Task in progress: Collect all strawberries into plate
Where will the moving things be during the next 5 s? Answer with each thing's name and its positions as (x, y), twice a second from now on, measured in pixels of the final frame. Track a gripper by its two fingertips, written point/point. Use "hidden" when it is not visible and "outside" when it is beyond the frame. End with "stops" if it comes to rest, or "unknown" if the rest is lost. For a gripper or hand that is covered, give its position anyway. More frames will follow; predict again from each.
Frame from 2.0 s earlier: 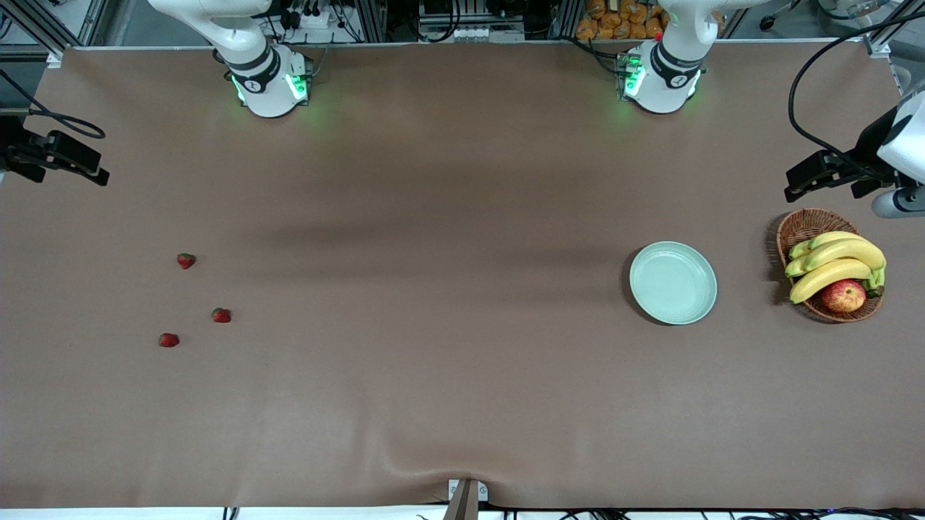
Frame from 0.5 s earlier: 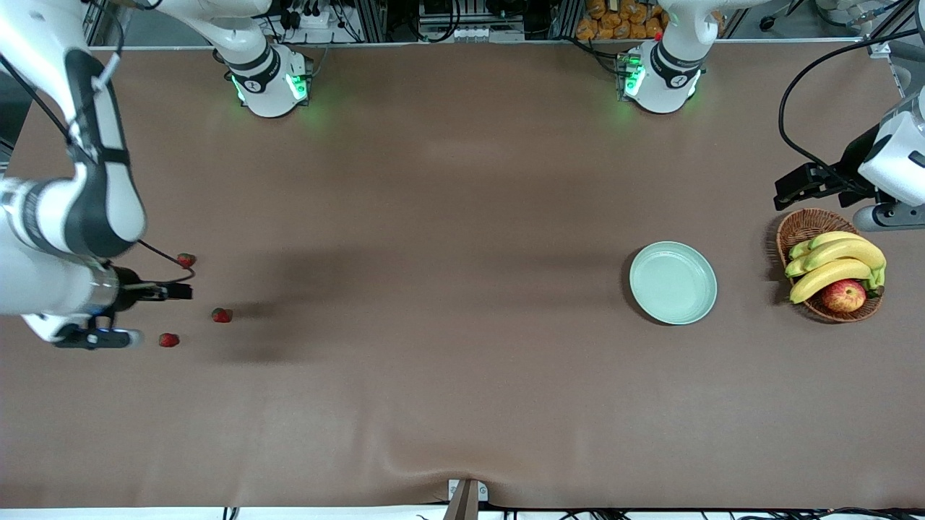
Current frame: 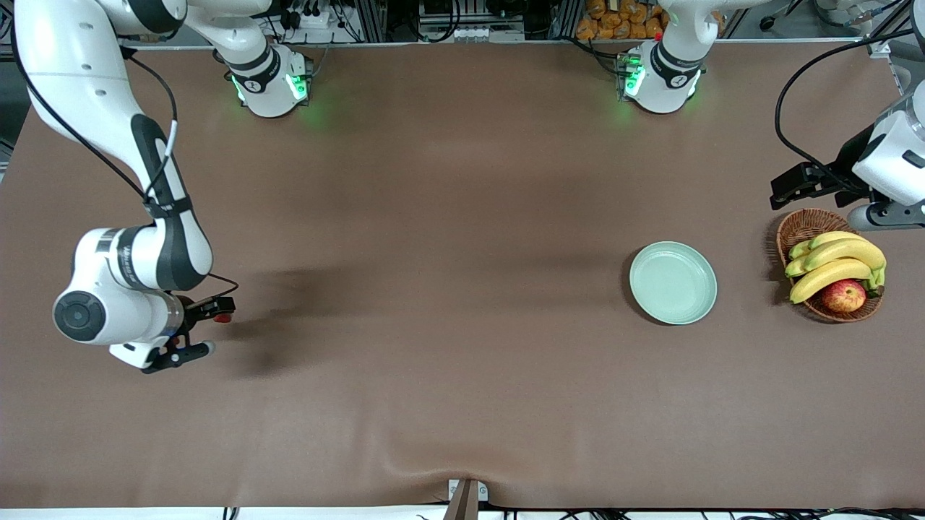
robot's left gripper: (775, 205)/(835, 202) (774, 205)/(833, 202) (771, 208)/(831, 205) (768, 209)/(827, 207) (766, 212)/(824, 209) (766, 214)/(825, 211) (765, 215)/(823, 213) (761, 218)/(818, 216) (747, 218)/(804, 216) (696, 231)/(749, 225) (599, 259)/(646, 247)
robot's right gripper: (189, 320)/(228, 307) (199, 328)/(232, 306) (205, 322)/(234, 302) (213, 317)/(223, 309) (243, 333)/(253, 324) (318, 330)/(327, 320) (401, 314)/(409, 303) (455, 294)/(463, 284) (482, 289)/(489, 278) (462, 312)/(479, 285) (335, 348)/(371, 319)

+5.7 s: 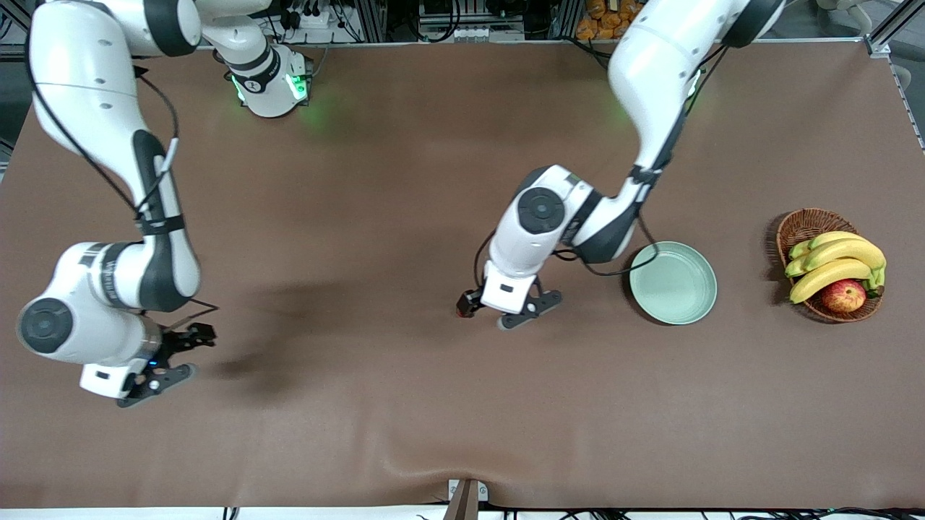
robot's left gripper: (469, 313)/(504, 295) (454, 315)/(482, 295) (454, 322)/(478, 306) (462, 321)/(472, 315) (523, 312)/(535, 305) (627, 281)/(640, 278) (655, 281)/(674, 278) (644, 286)/(684, 278) (595, 287)/(631, 271) (558, 291)/(591, 271) (532, 299)/(563, 276)
robot's right gripper: (167, 362)/(208, 341) (154, 355)/(187, 327) (147, 355)/(175, 323) (150, 356)/(176, 324) (157, 351)/(174, 330) (177, 356)/(186, 345) (298, 364)/(303, 351) (427, 323)/(429, 310) (469, 299)/(471, 287) (460, 312)/(465, 278) (378, 324)/(397, 287)

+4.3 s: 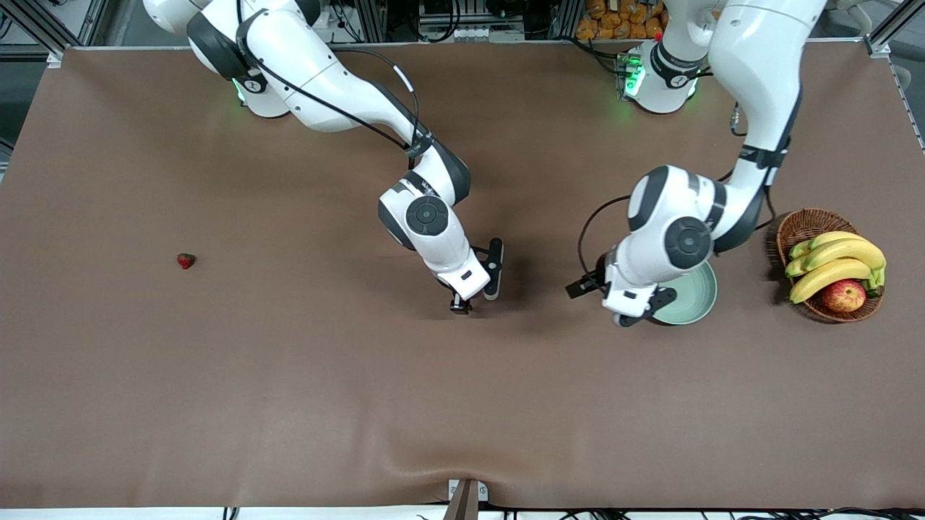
red strawberry: (185, 260) (185, 260) hidden hidden (185, 260) (185, 260) (185, 260) (185, 260) (192, 266) (234, 300) (337, 296)
robot's left gripper: (572, 290)/(606, 271) (546, 295)/(578, 273) (512, 310)/(541, 286) (469, 316)/(496, 293) (455, 302)/(482, 280) (464, 299)/(479, 286) (476, 308)/(488, 299) (539, 304)/(553, 295) (601, 286)/(616, 280) (637, 281)/(653, 276) (665, 287)/(680, 282)
robot's right gripper: (467, 307)/(470, 283) (421, 317)/(434, 279) (314, 331)/(342, 298) (205, 310)/(241, 289) (160, 268)/(195, 262) (165, 244)/(199, 249) (166, 249)/(199, 255) (172, 251)/(200, 255) (182, 257)/(193, 258) (229, 296)/(241, 291) (340, 298)/(349, 287)

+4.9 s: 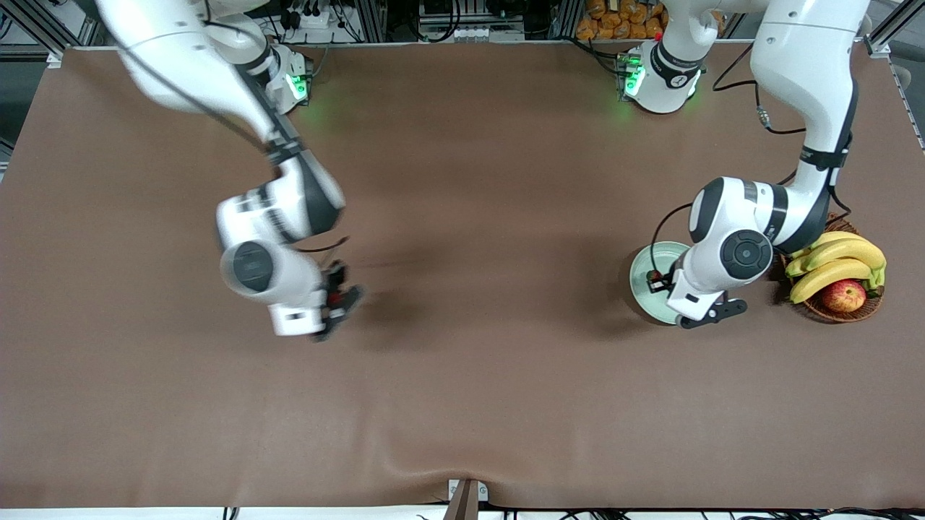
red strawberry: (337, 296) hidden hidden hidden hidden (471, 293) (471, 293) hidden hidden hidden hidden
robot's left gripper: (660, 286)/(675, 281) (687, 292)/(703, 288) (676, 295)/(715, 285) (639, 294)/(675, 280) (588, 296)/(620, 276) (506, 303)/(533, 276) (471, 312)/(492, 282) (458, 305)/(477, 276) (467, 302)/(478, 286) (498, 307)/(506, 296) (588, 296)/(598, 286)
robot's right gripper: (326, 300)/(335, 289) (431, 297)/(436, 285) (459, 297)/(462, 286) (460, 304)/(465, 275) (389, 344)/(409, 309) (241, 356)/(282, 322) (122, 293)/(177, 270) (113, 238)/(168, 231) (58, 197)/(112, 197) (46, 183)/(103, 183) (34, 177)/(95, 179)

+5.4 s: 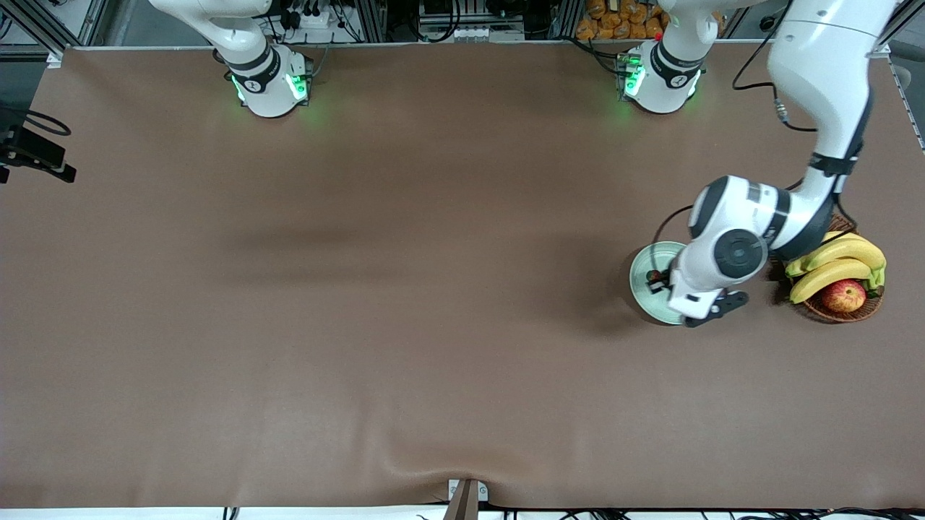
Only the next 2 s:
robot's left gripper: (661, 283)/(673, 277) (675, 290)/(693, 283) (702, 279)/(749, 261) (754, 249)/(808, 232) (800, 196)/(860, 187)
robot's right gripper: (13, 179)/(75, 178) (13, 181)/(75, 181) (42, 186)/(102, 189) (38, 186)/(98, 189) (33, 187)/(94, 188)

